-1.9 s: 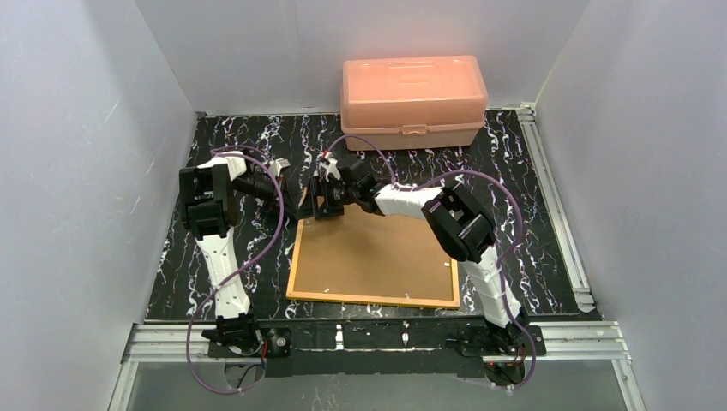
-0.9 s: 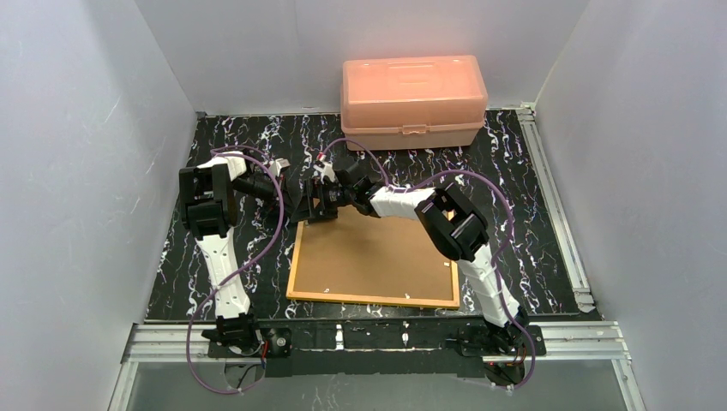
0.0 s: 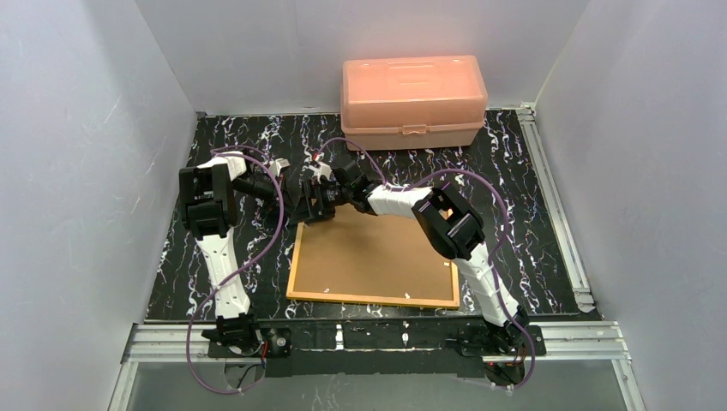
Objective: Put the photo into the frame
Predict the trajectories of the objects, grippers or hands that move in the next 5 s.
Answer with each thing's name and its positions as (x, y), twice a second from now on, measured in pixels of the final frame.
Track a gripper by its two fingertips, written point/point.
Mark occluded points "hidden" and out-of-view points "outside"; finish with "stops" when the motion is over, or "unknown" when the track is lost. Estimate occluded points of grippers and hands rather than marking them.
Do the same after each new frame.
yellow picture frame with photo: (376, 245) (376, 245) (376, 245) (376, 245) (376, 245) (376, 244) (375, 241) (369, 236) (367, 232) stops
robot's left gripper: (301, 216)/(301, 216) (299, 212)/(300, 212) (279, 197)/(287, 198) (270, 226)/(278, 230) (268, 229)/(277, 234) (267, 226)/(276, 232) (269, 245)/(277, 255) (275, 252)/(280, 279) (279, 240)/(282, 265) (284, 230)/(284, 251) (297, 233)/(294, 248)
robot's right gripper: (290, 221)/(304, 222) (301, 226)/(320, 214) (370, 252)/(394, 231) (359, 301)/(372, 278) (358, 308)/(368, 289) (362, 303)/(366, 293) (358, 295)/(361, 289) (337, 274)/(340, 269) (334, 267)/(337, 262) (331, 261)/(334, 256) (328, 257)/(332, 253)

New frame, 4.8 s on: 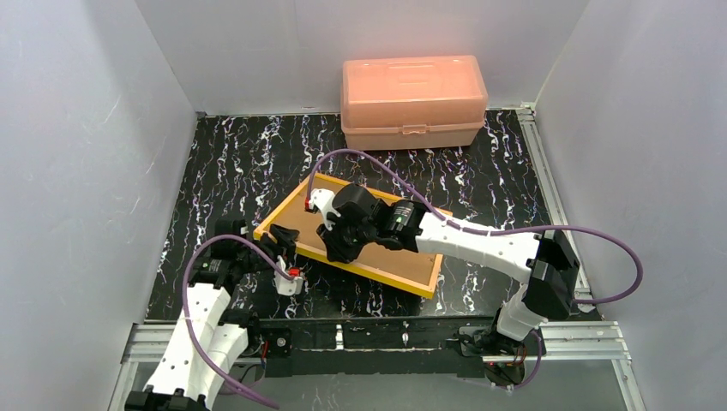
yellow picture frame with photo: (362, 229) (362, 229) (362, 225) (360, 224) (358, 225) (356, 220) (353, 209) (337, 207) (316, 209) (300, 212) (324, 226)
robot's left gripper: (297, 234)/(294, 251) (296, 225)/(295, 233) (295, 221)/(295, 226) (288, 222)/(288, 228) (287, 222)/(287, 228) (285, 221)/(286, 226) (270, 175)/(284, 212) (237, 148)/(264, 173) (234, 157)/(263, 174) (233, 164)/(260, 179) (237, 170)/(261, 182)
robot's right gripper: (328, 259)/(331, 254) (328, 254)/(331, 250) (323, 242)/(338, 216) (360, 258)/(369, 222) (360, 257)/(365, 221) (362, 237)/(363, 226) (353, 215)/(356, 205) (359, 188)/(364, 180) (340, 160)/(350, 156) (312, 183)/(320, 184) (357, 207)/(363, 209)

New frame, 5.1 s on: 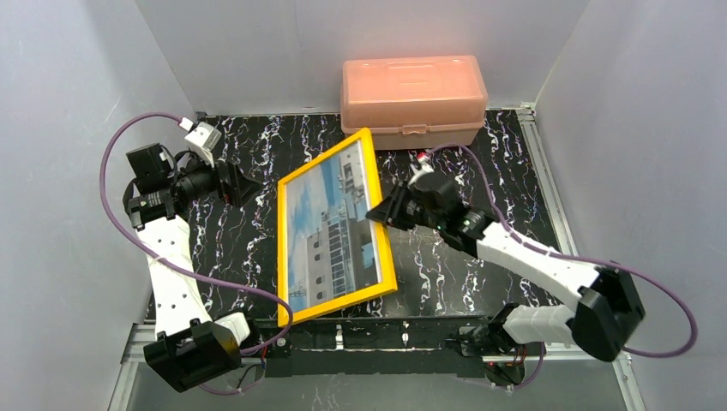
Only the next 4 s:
yellow picture frame with photo: (332, 228) (348, 231) (358, 225) (364, 229) stops
robot's left gripper: (237, 171)/(262, 184) (241, 174)/(263, 183) (242, 181)/(264, 190) (243, 184)/(265, 193) (242, 197)/(265, 199) (255, 212)/(281, 208) (250, 207)/(277, 204) (258, 209)/(286, 210) (258, 208)/(285, 208)
robot's right gripper: (367, 214)/(373, 216) (395, 222)/(401, 225) (408, 222)/(414, 226) (421, 225)/(435, 232) (425, 197)/(453, 208) (471, 195)/(501, 206) (491, 205)/(521, 215) (479, 207)/(510, 213) (479, 204)/(510, 209)

